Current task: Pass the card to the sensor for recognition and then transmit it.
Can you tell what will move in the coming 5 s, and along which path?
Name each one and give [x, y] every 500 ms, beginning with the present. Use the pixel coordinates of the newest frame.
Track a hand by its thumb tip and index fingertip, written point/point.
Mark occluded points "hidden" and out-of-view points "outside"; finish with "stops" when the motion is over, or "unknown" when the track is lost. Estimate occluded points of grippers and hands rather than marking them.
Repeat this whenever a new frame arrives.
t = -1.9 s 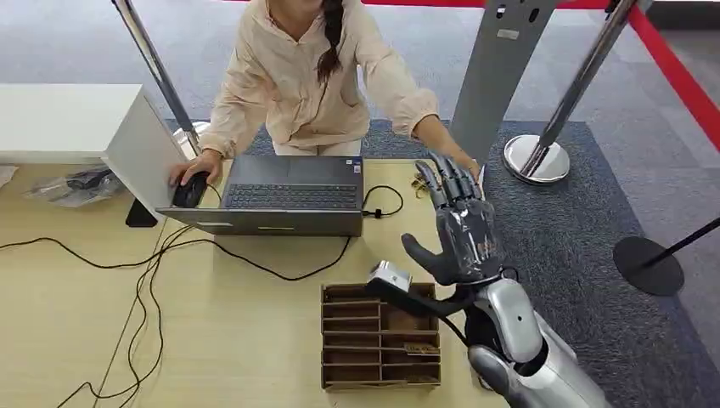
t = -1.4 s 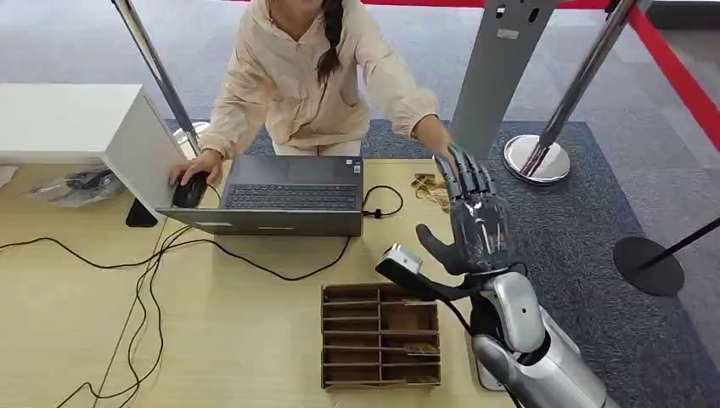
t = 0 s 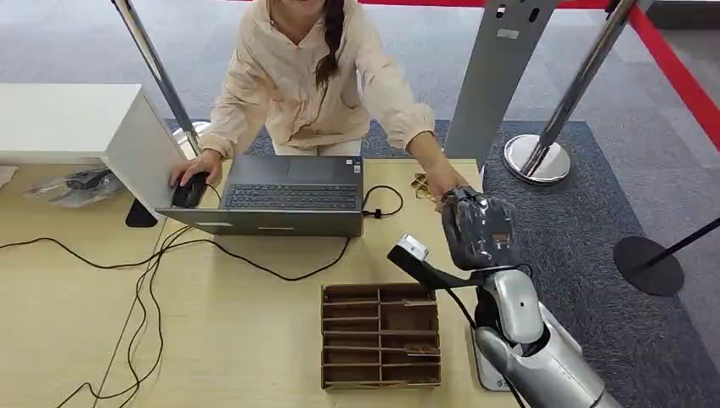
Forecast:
gold card: hidden hidden [453, 185] [479, 209] [501, 231] [519, 260] [523, 291] [524, 301] [529, 293] [536, 283] [544, 271]
five-fingered robot hand: [448, 212]/[446, 198] [446, 208]/[444, 196] [447, 186]/[447, 172] [471, 208]/[469, 194] [491, 229]/[492, 216] [508, 258]/[511, 244] [515, 293]/[519, 279] [518, 303]/[522, 288] [522, 295]/[527, 280] [527, 284]/[532, 269] [534, 272]/[539, 258]
human hand on the right: [439, 203]/[453, 207] [376, 123]/[380, 134] outside outside outside outside outside outside outside outside [416, 174]/[425, 184]

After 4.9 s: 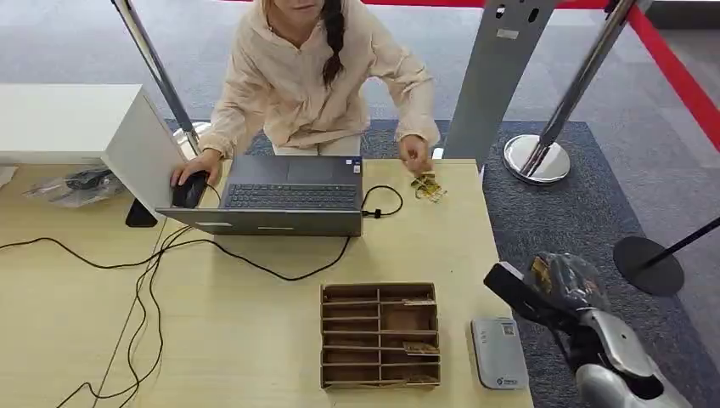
gold card: [541, 274] [554, 260] [567, 247] [571, 241] [547, 256] [502, 285] [477, 305] [477, 293] [493, 261] [513, 264] [521, 272]
gray card reader: [498, 354] [498, 343] [497, 331] [497, 325] stops
five-fingered robot hand: [531, 275]/[536, 260] [545, 262]/[552, 246] [560, 249]/[568, 233] [564, 243]/[573, 226] [541, 257]/[549, 240] [496, 287]/[500, 272] [471, 308]/[474, 294] [470, 295]/[472, 280] [486, 264]/[493, 246] [504, 267]/[513, 251] [512, 276]/[520, 260]
human hand on the right: [412, 163]/[419, 175] [433, 217]/[453, 222] [453, 271]/[488, 270] [437, 255]/[473, 262] [374, 170]/[392, 190] [334, 157]/[342, 162] outside outside outside outside outside

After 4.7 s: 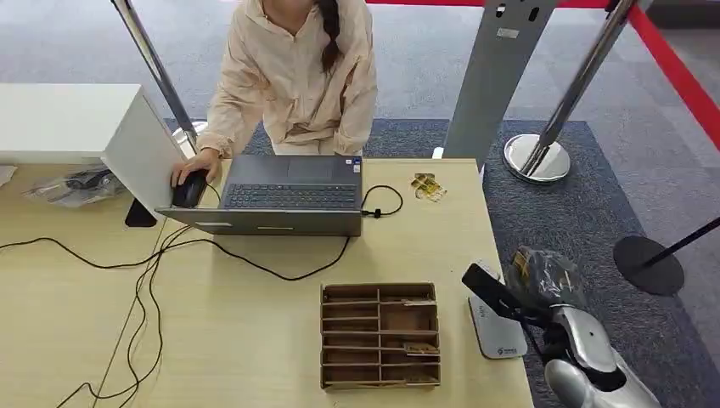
gold card: [521, 265] [521, 277] [513, 282] [506, 282] [505, 271] [510, 220] [515, 170] [486, 174] [457, 178] [429, 183] [430, 187]
five-fingered robot hand: [512, 268]/[521, 252] [512, 281]/[519, 265] [505, 286]/[512, 271] [498, 285]/[505, 269] [497, 274]/[505, 258] [500, 223]/[510, 206] [504, 172]/[514, 153] [472, 160]/[491, 127] [441, 148]/[467, 101] [409, 135]/[443, 74] [428, 140]/[490, 49]
human hand on the right: outside outside outside outside outside outside [423, 131]/[443, 148] [421, 144]/[440, 158] [419, 158]/[437, 169] [417, 171]/[433, 179] [423, 179]/[441, 184]

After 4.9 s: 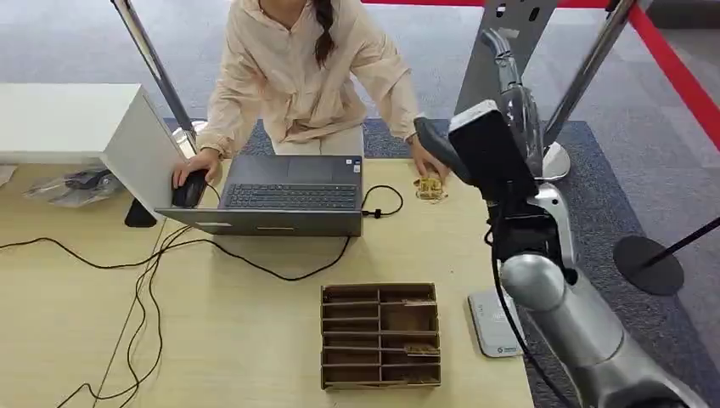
five-fingered robot hand: [420, 123]/[486, 34] [462, 210]/[506, 112] [454, 263]/[477, 177] [432, 291]/[445, 213] [402, 308]/[405, 248] [380, 309]/[378, 299] [368, 328]/[368, 272] [365, 329]/[372, 259] [366, 327]/[372, 259] [370, 326]/[376, 263] [376, 325]/[379, 267]
human hand on the right: [424, 177]/[441, 183] [416, 186]/[439, 192] [414, 185]/[439, 191] [414, 185]/[438, 190] [419, 182]/[437, 191] [411, 186]/[436, 190] stops

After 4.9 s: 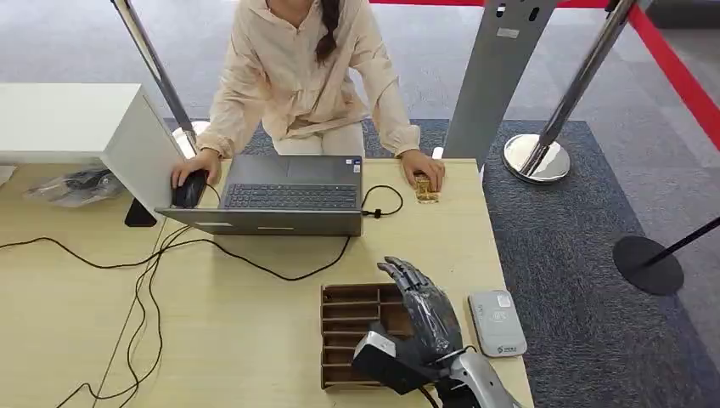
divided cardboard box: [380, 335] [379, 337] [378, 352] [378, 362] [378, 364] [378, 364] [378, 364] [378, 364] [384, 348] [388, 333] [389, 328]
five-fingered robot hand: [375, 326]/[379, 265] [379, 321]/[380, 277] [387, 309]/[383, 295] [389, 306]/[385, 299] [388, 307]/[384, 299] [392, 304]/[406, 259] [420, 289]/[452, 215] [479, 303]/[487, 221] [511, 308]/[516, 224] [512, 302]/[525, 219] [484, 298]/[502, 218]
human hand on the right: [413, 186]/[434, 190] [413, 186]/[434, 190] [413, 186]/[434, 190] [413, 186]/[434, 190] [413, 186]/[434, 190] [413, 186]/[434, 190] [412, 188]/[434, 193] [413, 263]/[430, 275] [419, 289]/[439, 306] [425, 270]/[446, 288] [426, 236]/[445, 252]

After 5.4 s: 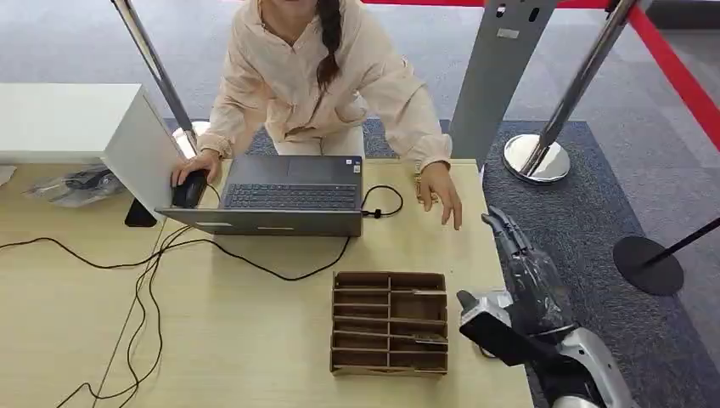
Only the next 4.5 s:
five-fingered robot hand: [461, 294]/[484, 216] [428, 325]/[435, 245] [410, 332]/[416, 252] [387, 327]/[399, 249] [377, 328]/[391, 250] [374, 327]/[387, 252] [375, 319]/[382, 259] [380, 307]/[380, 278] [382, 301]/[379, 291] [390, 309]/[393, 263]
human hand on the right: [428, 208]/[444, 223] [417, 176]/[445, 189] stops

